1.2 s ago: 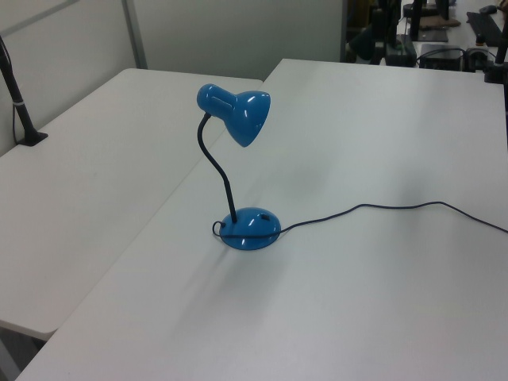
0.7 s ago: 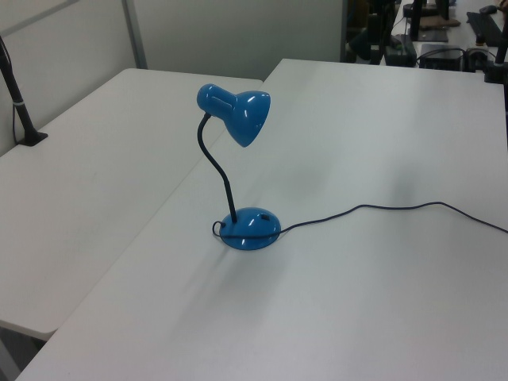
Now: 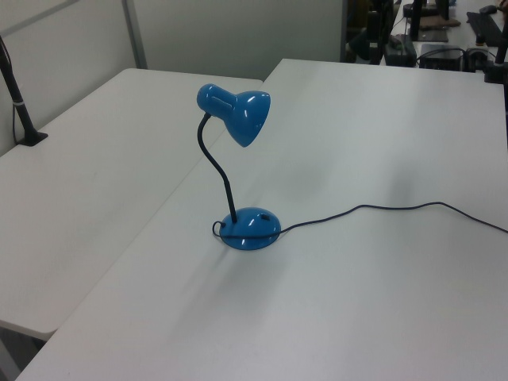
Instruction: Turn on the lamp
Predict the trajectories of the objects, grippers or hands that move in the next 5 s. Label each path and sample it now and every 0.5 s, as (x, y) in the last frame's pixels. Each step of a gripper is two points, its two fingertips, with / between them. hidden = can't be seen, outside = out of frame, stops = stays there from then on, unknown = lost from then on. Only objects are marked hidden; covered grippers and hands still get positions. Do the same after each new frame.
gripper: (382, 45)/(373, 58) (341, 77)/(340, 79) (307, 131)/(307, 131) (279, 176)/(279, 176) (272, 203)/(272, 203) (259, 212)/(259, 212) (251, 201)/(251, 202) (254, 205)/(254, 205) (257, 209)/(257, 210) (259, 221)/(259, 221) (258, 221)/(258, 221)

